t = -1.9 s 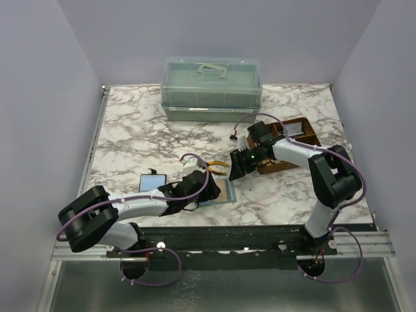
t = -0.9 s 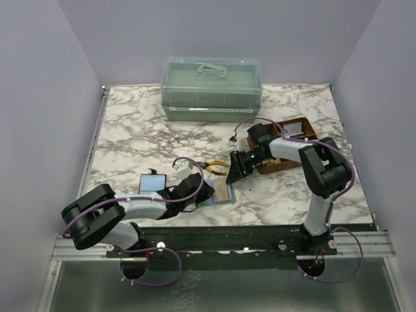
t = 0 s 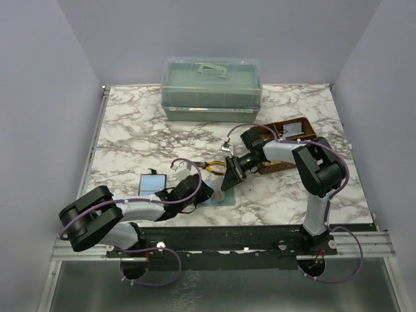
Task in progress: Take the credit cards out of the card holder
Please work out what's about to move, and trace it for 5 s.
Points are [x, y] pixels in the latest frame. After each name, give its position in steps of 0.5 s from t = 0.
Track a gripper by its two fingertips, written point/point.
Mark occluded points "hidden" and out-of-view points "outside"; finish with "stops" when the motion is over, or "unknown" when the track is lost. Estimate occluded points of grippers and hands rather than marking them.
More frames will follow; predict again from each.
light blue card holder: [215, 194] [214, 195] [211, 195] [209, 196] [208, 196] [208, 196] [208, 197] [206, 199] [204, 201] stops
gold credit card: [218, 189] [216, 190] [214, 192] [213, 193] [212, 193] [212, 194] [212, 195] [211, 197] [210, 200] stops
robot's left gripper: [208, 193]/[212, 191] [205, 194]/[209, 193] [205, 194]/[210, 192] [200, 195]/[209, 190] [205, 194]/[215, 188] [207, 192]/[217, 188] [206, 193]/[217, 189] [203, 202]/[214, 200] [202, 201]/[217, 197] stops
robot's right gripper: [221, 189]/[223, 189] [220, 191]/[221, 191] [220, 193]/[220, 193] [220, 196]/[220, 195] [220, 196]/[221, 196] [217, 197]/[222, 197] [216, 197]/[221, 197] [215, 197]/[220, 197] stops

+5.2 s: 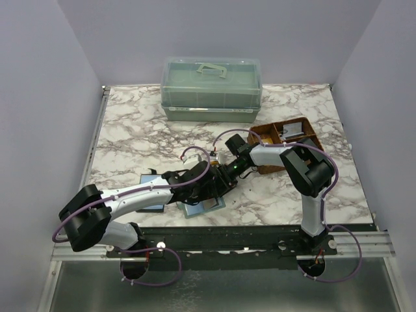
light blue card holder: [202, 202] [202, 202] [202, 202] [204, 200] [204, 199] [204, 199] [204, 199] [207, 195] [209, 189] stops
gold credit card: [209, 200] [209, 200] [204, 199] [196, 202] [196, 200] [197, 199] [198, 197] [203, 193] [208, 188] [211, 185] [215, 186]
dark grey credit card: hidden hidden hidden [211, 195] [211, 194] [212, 194] [212, 194] [215, 193] [218, 187] [220, 185] [222, 186]
robot's left gripper: [202, 199]/[216, 195] [202, 201]/[210, 199] [196, 202]/[203, 201] [191, 206]/[196, 204] [188, 204]/[193, 201] [192, 200]/[196, 197] [194, 198]/[195, 198] [200, 194]/[200, 194] [205, 189]/[205, 189] [207, 187]/[207, 187] [211, 187]/[211, 187]
robot's right gripper: [213, 198]/[217, 197] [212, 198]/[216, 198] [212, 198]/[216, 198] [213, 196]/[217, 193] [213, 196]/[217, 193] [213, 196]/[216, 193] [213, 196]/[216, 193] [216, 183]/[218, 179] [217, 184]/[218, 182] stops

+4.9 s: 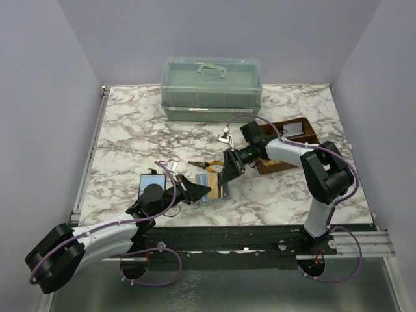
light blue card holder: [213, 187] [209, 188] [200, 194] [198, 198] [198, 197] [199, 198] stops
gold credit card: [214, 186] [217, 185] [221, 174] [272, 135] [272, 142] [268, 153] hidden hidden hidden hidden hidden
dark grey credit card: [222, 186] [219, 186] [209, 192] [208, 198] stops
robot's left gripper: [210, 188]/[210, 188] [207, 187]/[207, 187] [202, 188]/[202, 188] [202, 192]/[202, 192] [203, 191]/[203, 191] [203, 191]/[203, 191] [204, 193]/[204, 193] [199, 194]/[199, 194] [202, 192]/[202, 192] [194, 197]/[194, 197] [188, 199]/[190, 198]
robot's right gripper: [219, 183]/[218, 183] [220, 181]/[220, 181] [225, 171]/[225, 171] [275, 134]/[275, 134] [275, 141]/[275, 141] [276, 142]/[280, 139] [249, 165]/[250, 160] [243, 172]/[242, 166] [242, 172]/[241, 166] [238, 177]/[237, 171] [228, 186]/[228, 182]

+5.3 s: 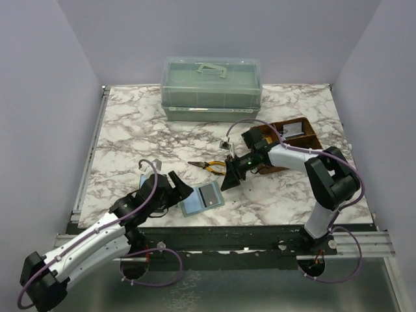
dark grey credit card: [208, 196] [209, 196] [209, 196] [208, 196] [208, 196] [209, 196] [209, 195] [210, 195] [210, 193] [210, 190] [210, 187]
robot's left gripper: [179, 195]/[192, 189] [188, 193]/[197, 188] [196, 193]/[201, 189] [197, 196]/[201, 194] [199, 197]/[201, 196] [200, 197]/[202, 195] [201, 196]/[202, 196] [203, 195]/[203, 195] [203, 195]/[204, 195] [201, 197]/[203, 196] [199, 187]/[203, 183]
robot's right gripper: [221, 189]/[222, 186] [214, 187]/[217, 186] [213, 189]/[215, 188] [212, 189]/[215, 188] [212, 190]/[214, 190] [212, 190]/[215, 188] [211, 190]/[215, 188] [211, 190]/[215, 188] [208, 194]/[210, 192] [211, 193]/[211, 193] [211, 187]/[211, 187]

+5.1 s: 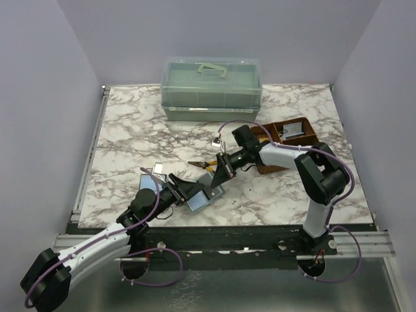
light blue card holder: [204, 192] [208, 187] [206, 189] [207, 188] [209, 186] [206, 188] [204, 189] [205, 190] [206, 189] [211, 187] [213, 185]

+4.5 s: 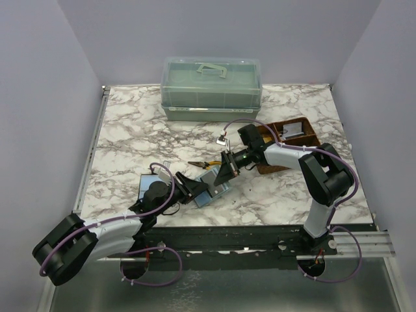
robot's left gripper: [204, 187]/[207, 184] [207, 185]/[209, 183] [207, 184]/[209, 182] [209, 182]/[209, 182] [204, 182]/[204, 182] [206, 186]/[206, 186] [209, 185]/[209, 185] [200, 185]/[200, 185] [201, 185]/[202, 185] [203, 181]/[206, 181] [207, 180]/[209, 179]
robot's right gripper: [214, 184]/[214, 184] [214, 183]/[214, 183] [214, 183]/[214, 183] [215, 182]/[215, 182] [224, 175]/[222, 173] [225, 178]/[222, 178] [222, 181]/[221, 181] [222, 179]/[222, 179] stops

